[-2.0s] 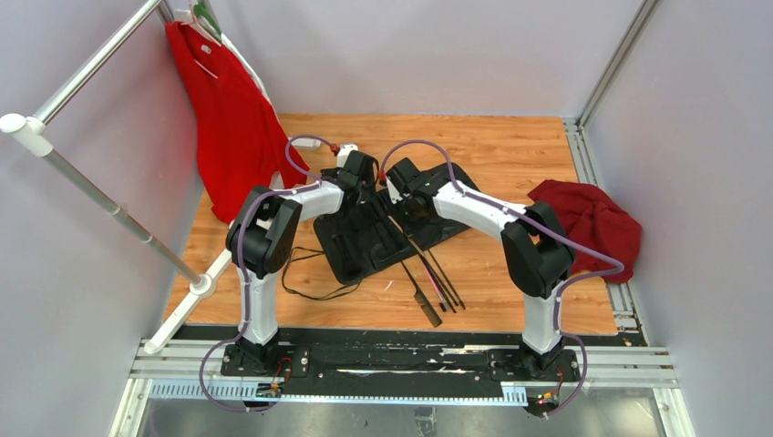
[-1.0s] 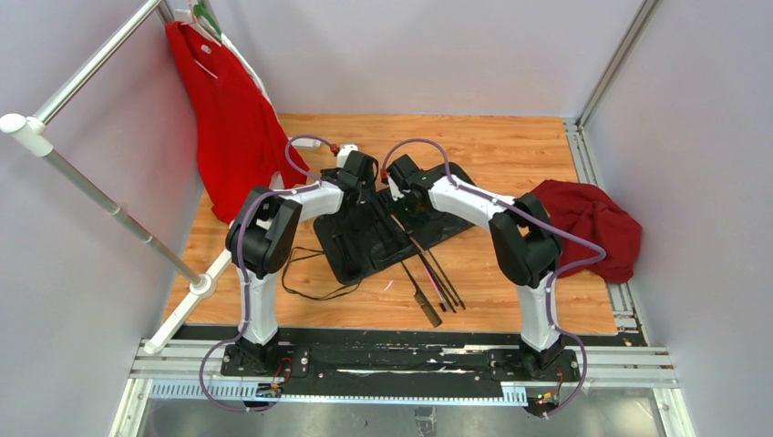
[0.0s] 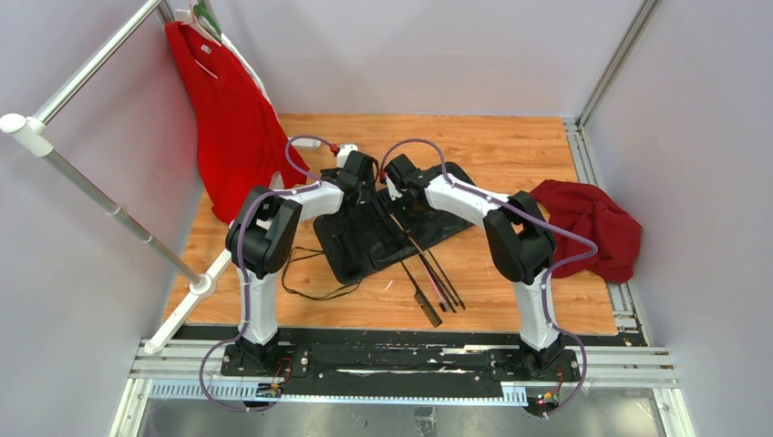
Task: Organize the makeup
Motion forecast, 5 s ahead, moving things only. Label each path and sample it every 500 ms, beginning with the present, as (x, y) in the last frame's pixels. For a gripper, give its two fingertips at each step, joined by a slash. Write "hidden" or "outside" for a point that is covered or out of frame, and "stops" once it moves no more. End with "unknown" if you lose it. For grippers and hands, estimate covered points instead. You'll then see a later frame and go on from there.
black makeup brush roll: (395, 221) (394, 217) (394, 214) (395, 205) (396, 197) stops
thin gold-handled makeup brush: (406, 234) (402, 231) (397, 227) (402, 218) (407, 209) (409, 209) (412, 209) (413, 210) stops
robot's left gripper: (336, 198)/(365, 194) (333, 197)/(362, 193) (329, 196)/(359, 192) (329, 196)/(358, 192) (329, 196)/(358, 192) (330, 197)/(359, 192) (330, 197)/(360, 193) (325, 204)/(355, 202) (328, 204)/(359, 202) (349, 214)/(380, 215) (365, 225)/(396, 228)
robot's right gripper: (406, 234)/(407, 234) (400, 230)/(401, 229) (398, 227)/(399, 227) (404, 218)/(404, 218) (405, 209)/(406, 209) (401, 207)/(407, 202) (412, 188)/(422, 183) (421, 155)/(432, 151) (430, 162)/(441, 158) (433, 168)/(444, 165) (436, 171)/(446, 169)

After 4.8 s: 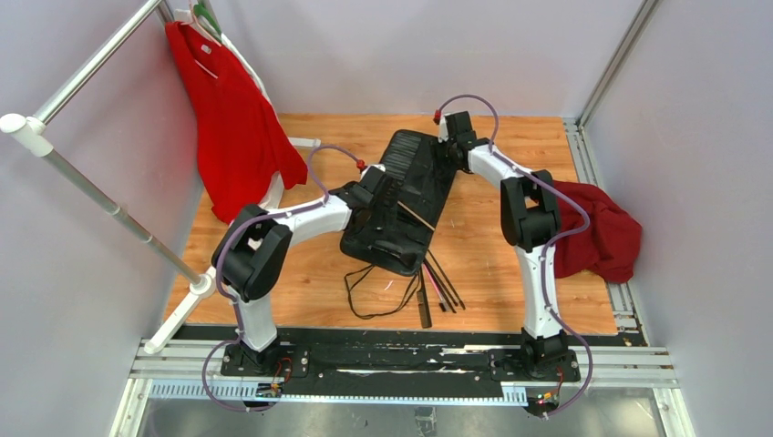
thin gold-handled makeup brush: (414, 214) (411, 218) (408, 223) (396, 226) (384, 228) (380, 227) (379, 227) hidden hidden hidden hidden
robot's left gripper: (358, 221)/(389, 223) (376, 229)/(407, 232) (368, 228)/(398, 230) (356, 218)/(386, 217) (347, 209)/(376, 205) (337, 210)/(367, 205) stops
robot's right gripper: (435, 171)/(445, 169) (438, 176)/(449, 174) (442, 184)/(453, 182) (447, 200)/(458, 198) (444, 224)/(456, 222) (431, 214)/(443, 210) (384, 232)/(392, 227) (369, 246)/(379, 240) (370, 246)/(382, 240) (374, 245)/(386, 240) (387, 243)/(389, 242)

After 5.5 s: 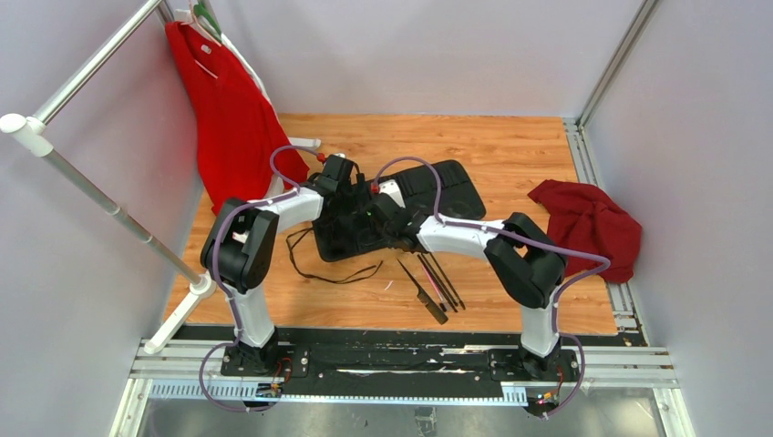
black makeup brush roll: (397, 210) (396, 205) (395, 200) (393, 196) (392, 194) (392, 193) (391, 193) (391, 193) (391, 193) (389, 191) (385, 186)
thin gold-handled makeup brush: (374, 223) (376, 217) (378, 210) (384, 202) (386, 198) (386, 197) (386, 197) (388, 198) (391, 197) (388, 196) (382, 194)
robot's right gripper: (396, 235)/(398, 235) (394, 228)/(396, 227) (394, 225)/(395, 224) (403, 217)/(404, 217) (402, 211)/(403, 210) (402, 211)/(404, 210) (399, 212)/(401, 211) (405, 213)/(407, 212) (407, 213)/(408, 212) (404, 217)/(405, 216) (397, 210)/(398, 209)

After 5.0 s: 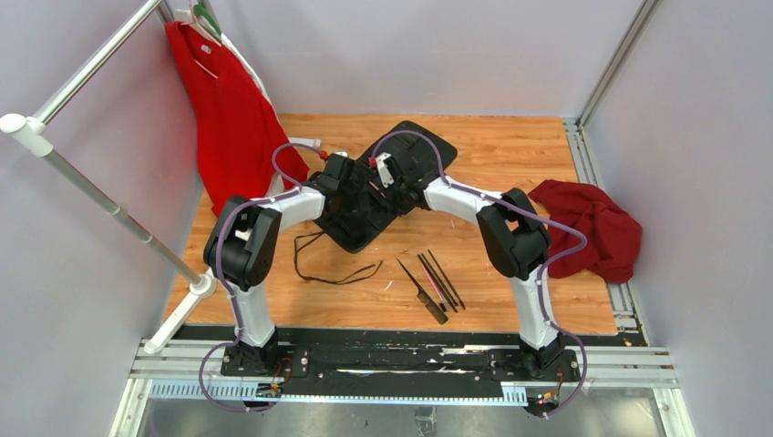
black makeup brush roll: (385, 186) (381, 185) (378, 186) (377, 186) (377, 188) (377, 190) (371, 204) (366, 217) (362, 222) (359, 227) (358, 227)
thin gold-handled makeup brush: (382, 194) (388, 189) (398, 184) (401, 182) (405, 181) (410, 180) (416, 182) (421, 184) (410, 192) (400, 200) (391, 193)
robot's left gripper: (336, 210)/(366, 205) (334, 209)/(364, 204) (334, 158)/(364, 150) (340, 158)/(368, 151) (343, 157)/(370, 149) (349, 173)/(377, 170) (342, 184)/(372, 185) (331, 194)/(360, 198) (313, 188)/(345, 192) (313, 208)/(344, 211) (308, 216)/(342, 216)
robot's right gripper: (396, 210)/(397, 209) (400, 210)/(401, 209) (416, 197)/(417, 196) (415, 199)/(416, 198) (419, 202)/(420, 201) (424, 198)/(425, 197) (431, 197)/(432, 196) (439, 208)/(440, 207) (436, 214)/(438, 213) (422, 224)/(423, 223) (412, 208)/(413, 207)

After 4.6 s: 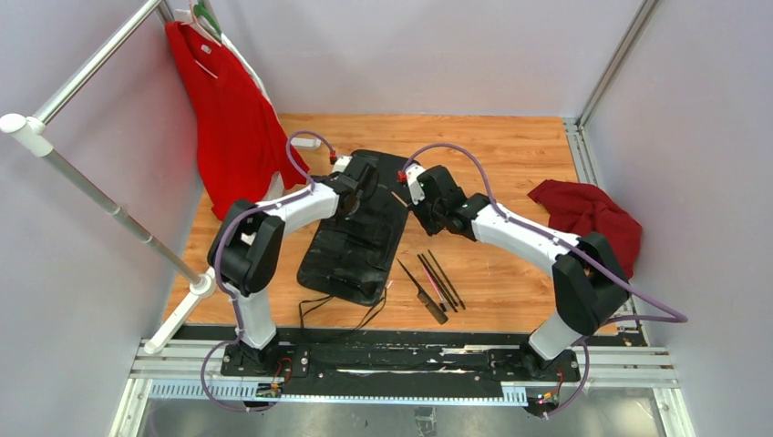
black makeup brush roll: (359, 227) (358, 227) (358, 227) (358, 226) (359, 225) (373, 221) (388, 217) (395, 224) stops
thin gold-handled makeup brush: (400, 200) (390, 191) (380, 182) (385, 173) (390, 165) (411, 176) (434, 188) hidden hidden hidden hidden
robot's left gripper: (313, 210)/(344, 213) (308, 219)/(342, 219) (321, 232)/(354, 231) (331, 242)/(364, 244) (333, 246)/(366, 249) (324, 240)/(356, 241) (328, 234)/(360, 235) (326, 231)/(358, 231) (332, 192)/(366, 191) (341, 194)/(373, 194) (346, 196)/(376, 198)
robot's right gripper: (423, 223)/(424, 222) (407, 204)/(409, 203) (395, 198)/(396, 197) (395, 185)/(396, 184) (401, 180)/(402, 179) (419, 190)/(420, 190) (443, 214)/(444, 214) (457, 231)/(459, 230) (447, 208)/(449, 207) (424, 227)/(426, 226) (415, 253)/(416, 252)

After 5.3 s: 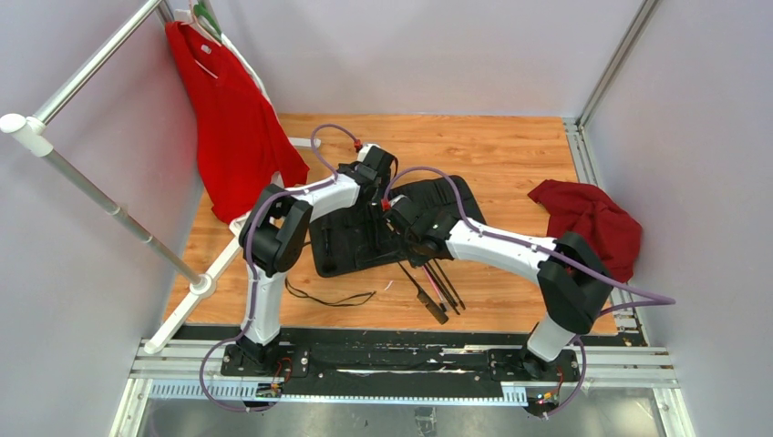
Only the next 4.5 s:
robot's right gripper: (414, 259)/(416, 258) (408, 261)/(410, 260) (407, 254)/(408, 254) (405, 253)/(406, 253) stops

